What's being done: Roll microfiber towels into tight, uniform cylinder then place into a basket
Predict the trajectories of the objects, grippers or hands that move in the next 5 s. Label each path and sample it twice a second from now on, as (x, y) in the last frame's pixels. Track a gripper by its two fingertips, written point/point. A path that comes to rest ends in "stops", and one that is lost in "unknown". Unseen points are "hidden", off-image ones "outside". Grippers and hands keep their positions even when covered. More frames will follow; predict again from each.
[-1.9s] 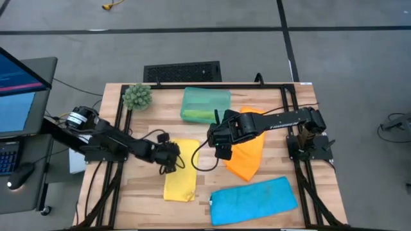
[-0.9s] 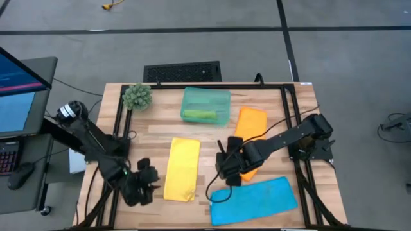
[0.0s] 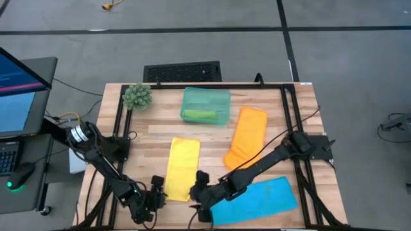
yellow microfiber towel: (182, 169) (182, 169) (183, 169) (185, 173) (186, 176) (187, 179) stops
robot's left gripper: (168, 197)/(166, 203) (171, 190)/(169, 197) (170, 192)/(169, 198) (170, 191)/(169, 198) (167, 196)/(165, 203) (165, 197)/(163, 204) (161, 202)/(158, 209) (166, 201)/(163, 207) (167, 199)/(164, 205) (167, 203)/(167, 205) (168, 205)/(168, 205)
robot's right gripper: (190, 207)/(190, 194) (189, 205)/(187, 192) (192, 204)/(190, 193) (190, 196)/(190, 194) (190, 205)/(190, 205) (188, 209)/(188, 209) (187, 212)/(187, 211) (185, 207)/(185, 207) (185, 207)/(185, 207) (189, 212)/(189, 212) (195, 212)/(195, 212)

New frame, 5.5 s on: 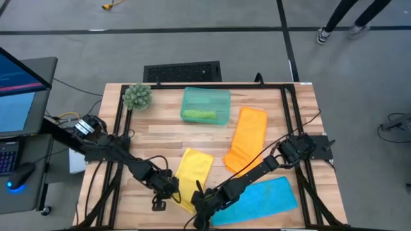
yellow microfiber towel: (191, 180) (194, 175) (195, 174) stops
robot's left gripper: (169, 198)/(169, 198) (173, 192)/(173, 193) stops
robot's right gripper: (197, 218)/(198, 215) (193, 212)/(193, 209) (211, 197)/(212, 195) (205, 208)/(205, 203) (195, 212)/(193, 200) (194, 210)/(192, 200) (193, 209)/(191, 198) (195, 206)/(194, 196) (196, 203)/(195, 193) (192, 209)/(191, 198) (193, 203)/(192, 193)

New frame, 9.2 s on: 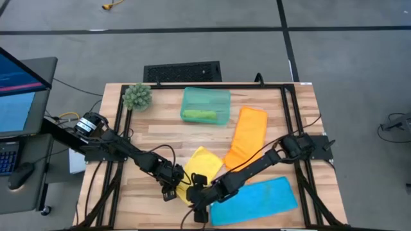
robot's left gripper: (175, 186)/(175, 190) (175, 186)/(176, 190) (174, 188)/(174, 192) (170, 184)/(169, 187) (175, 185)/(173, 189) (178, 192)/(175, 195) (179, 196)/(176, 200) (179, 195)/(177, 199) (181, 191)/(179, 195) (177, 199)/(177, 199) (178, 194)/(178, 194)
robot's right gripper: (189, 207)/(189, 197) (189, 208)/(189, 198) (193, 207)/(194, 198) (195, 201)/(195, 199) (194, 206)/(194, 206) (193, 206)/(194, 205) (193, 206)/(193, 206) (191, 204)/(192, 204) (191, 206)/(191, 206) (193, 210)/(193, 209) (193, 215)/(195, 212)

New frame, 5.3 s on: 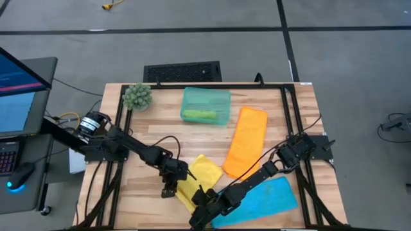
robot's left gripper: (176, 191)/(176, 191) (178, 187)/(178, 187) (178, 186)/(178, 186) (178, 186)/(178, 186) (179, 184)/(179, 185) (178, 178)/(178, 183) (173, 184)/(169, 189) (179, 188)/(174, 193) (177, 189)/(175, 195) (177, 190)/(177, 196) (177, 192)/(179, 197)
robot's right gripper: (192, 216)/(195, 211) (191, 212)/(194, 208) (187, 199)/(188, 194) (190, 203)/(192, 198) (190, 205)/(193, 201) (192, 206)/(194, 201) (192, 206)/(194, 202) (192, 206)/(194, 202) (192, 208)/(193, 204) (199, 207)/(201, 203) (208, 199)/(210, 195)

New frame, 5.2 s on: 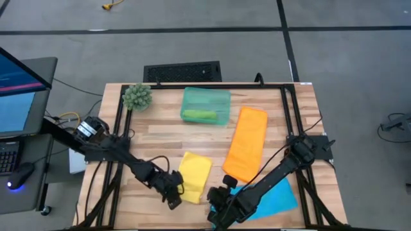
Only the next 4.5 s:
yellow microfiber towel: (193, 178) (191, 179) (191, 178) (192, 178) (192, 178) (191, 179) (189, 183) (187, 191) (187, 186) (187, 186)
robot's left gripper: (175, 195)/(177, 200) (180, 199)/(183, 203) (181, 198)/(183, 202) (181, 198)/(184, 203) (181, 199)/(183, 203) (179, 201)/(181, 206) (174, 198)/(174, 204) (169, 200)/(167, 207) (172, 202)/(169, 209) (172, 207)/(168, 214)
robot's right gripper: (212, 196)/(214, 192) (205, 202)/(206, 198) (200, 210)/(199, 199) (197, 206)/(196, 196) (200, 204)/(200, 195) (198, 197)/(198, 196) (195, 207)/(195, 207) (191, 212)/(191, 212) (189, 204)/(189, 204) (188, 205)/(188, 205)

